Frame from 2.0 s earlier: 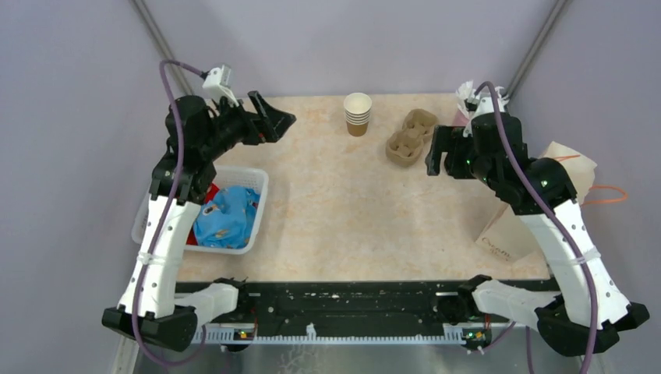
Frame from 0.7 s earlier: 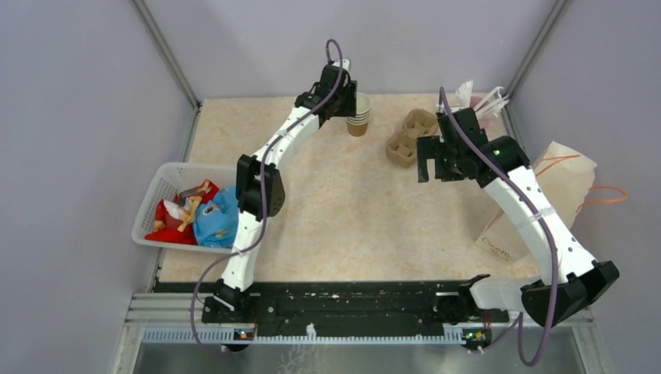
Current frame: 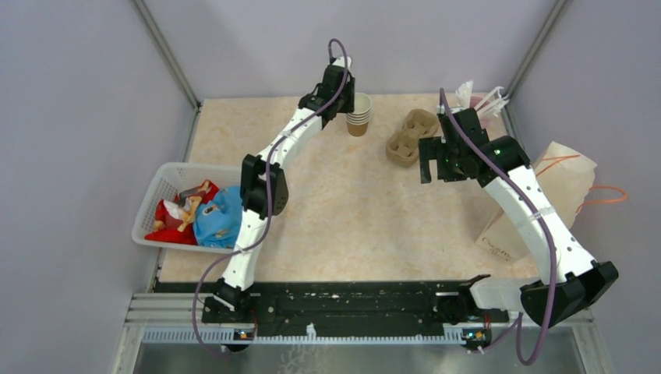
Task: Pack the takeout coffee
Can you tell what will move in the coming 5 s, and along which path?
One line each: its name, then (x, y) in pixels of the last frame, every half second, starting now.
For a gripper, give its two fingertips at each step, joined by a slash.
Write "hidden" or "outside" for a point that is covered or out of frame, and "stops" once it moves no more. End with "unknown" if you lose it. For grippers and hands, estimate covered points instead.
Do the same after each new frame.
brown paper cup: (357, 110) (357, 110) (357, 106) (357, 102) (356, 98) (351, 82) (347, 170) (344, 213) (341, 221) stops
robot's left gripper: (342, 102)/(352, 103) (343, 101)/(347, 101) (344, 101)/(345, 101) (345, 101)/(345, 101) (341, 92)/(341, 92) (335, 73)/(335, 73) (335, 162)/(335, 162) (335, 201)/(335, 201) (331, 207)/(333, 208) (319, 185)/(339, 196) (320, 171)/(342, 183)
robot's right gripper: (426, 175)/(461, 172) (426, 175)/(460, 172) (425, 176)/(460, 173) (425, 175)/(460, 172) (424, 174)/(459, 171) (425, 177)/(460, 174) (415, 194)/(448, 191) (425, 172)/(449, 176) (434, 155)/(453, 159) (441, 160)/(453, 162) (445, 159)/(448, 159)

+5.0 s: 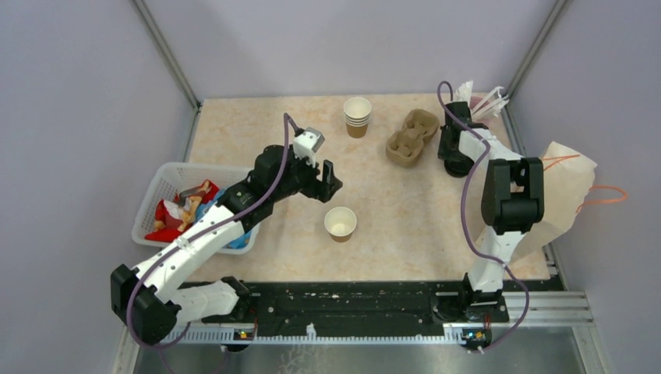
black cup lid: (459, 162) (459, 162) (460, 154) (373, 156) (350, 150) (344, 150) (344, 151) (344, 154) (344, 158) (342, 185) (340, 208)
robot's left gripper: (320, 171)/(342, 183) (319, 172)/(341, 184) (322, 161)/(346, 172) (333, 157)/(352, 151) (328, 163)/(334, 146) (334, 159)/(338, 142) (335, 158)/(339, 141) (338, 160)/(342, 143) (337, 162)/(343, 146) (329, 176)/(352, 172) (325, 206)/(350, 214)
robot's right gripper: (445, 159)/(448, 159) (447, 157)/(447, 157) (450, 146)/(450, 146) (379, 145)/(379, 145) (350, 139)/(350, 139) (351, 137)/(351, 137) (349, 141)/(349, 141) (347, 143)/(347, 143) (347, 145)/(347, 147) (392, 165)/(397, 169) (396, 187)/(403, 191)

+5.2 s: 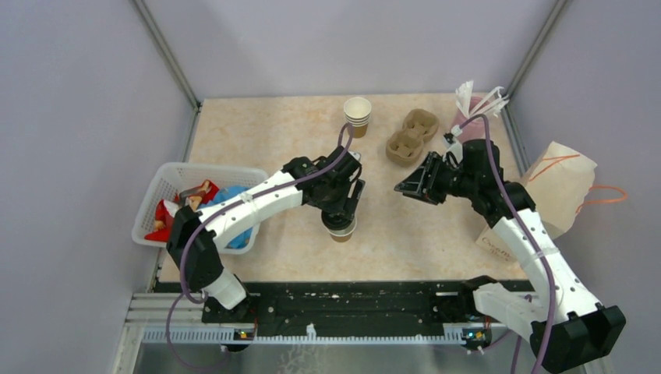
robot's left gripper: (326, 206)/(350, 215) (328, 207)/(353, 217) (330, 210)/(353, 221) (329, 210)/(352, 221) (329, 211)/(353, 222) (329, 211)/(354, 223) (326, 209)/(355, 221) (316, 208)/(334, 207) (321, 220)/(331, 218) (320, 222)/(333, 220) (310, 217)/(321, 215)
robot's right gripper: (396, 187)/(402, 191) (396, 188)/(402, 192) (396, 187)/(401, 192) (395, 187)/(401, 192) (395, 188)/(401, 192) (395, 188)/(401, 192) (388, 195)/(396, 201) (354, 220)/(357, 223) stops

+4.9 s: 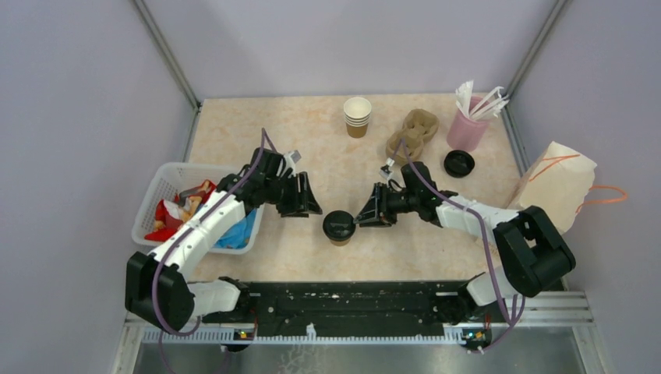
robot's left gripper: (309, 214)/(322, 211) (316, 222)/(323, 219) (318, 225)/(324, 223) (317, 227)/(323, 225) (305, 216)/(319, 213) (322, 210)/(336, 207) (324, 219)/(331, 216) (324, 230)/(333, 225) (315, 220)/(322, 216) stops
robot's right gripper: (354, 221)/(359, 224) (355, 224)/(358, 226) (354, 224)/(357, 226) (353, 224)/(356, 227) (354, 215)/(361, 218) (343, 231)/(352, 236) (346, 228)/(351, 230) (346, 212)/(355, 216) (356, 217)/(361, 219) stops

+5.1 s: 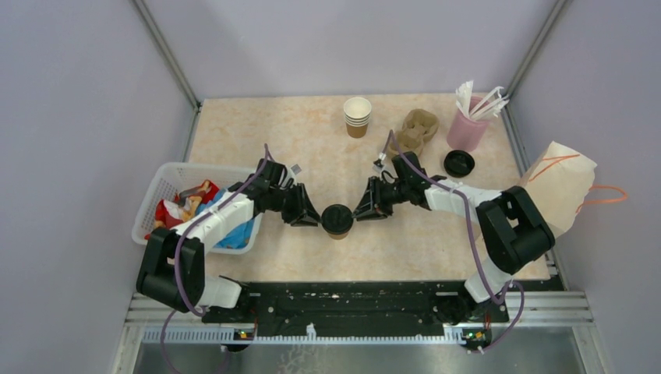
robot's left gripper: (317, 223)/(322, 221) (318, 225)/(322, 223) (321, 225)/(325, 224) (322, 220)/(327, 219) (317, 216)/(325, 214) (322, 218)/(338, 214) (327, 229)/(335, 226) (319, 208)/(341, 203) (325, 208)/(352, 211) (331, 206)/(359, 213) (336, 206)/(363, 214)
robot's right gripper: (352, 217)/(356, 219) (353, 218)/(356, 220) (354, 217)/(357, 220) (356, 217)/(360, 219) (357, 215)/(363, 218) (350, 211)/(363, 217) (350, 225)/(357, 230) (348, 213)/(361, 219) (364, 209)/(383, 213) (384, 223)/(405, 225) (385, 224)/(406, 225)

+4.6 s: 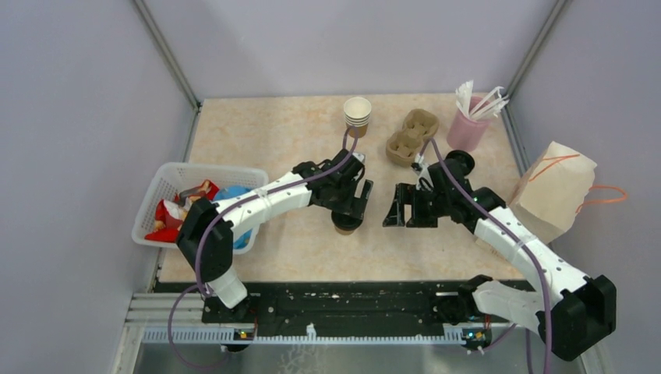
brown paper cup: (346, 218) (348, 218) (347, 219) (345, 220) (352, 220) (372, 222) (399, 228) (423, 233) stops
black cup lid: (347, 215) (350, 216) (347, 216) (345, 216) (352, 216) (372, 219) (400, 225) (424, 230) stops
robot's left gripper: (332, 205)/(360, 214) (338, 208)/(365, 215) (329, 205)/(355, 204) (321, 222)/(339, 216) (333, 225)/(344, 218) (363, 224)/(374, 219) (405, 233)/(416, 230) (400, 219)/(418, 216) (350, 103)/(366, 102) (338, 107)/(352, 107) (339, 103)/(347, 103)
robot's right gripper: (385, 223)/(405, 224) (385, 224)/(406, 225) (378, 224)/(398, 227) (373, 220)/(391, 224) (376, 216)/(395, 220) (383, 212)/(402, 216) (396, 210)/(417, 213) (401, 207)/(422, 212) (403, 178)/(428, 184) stops

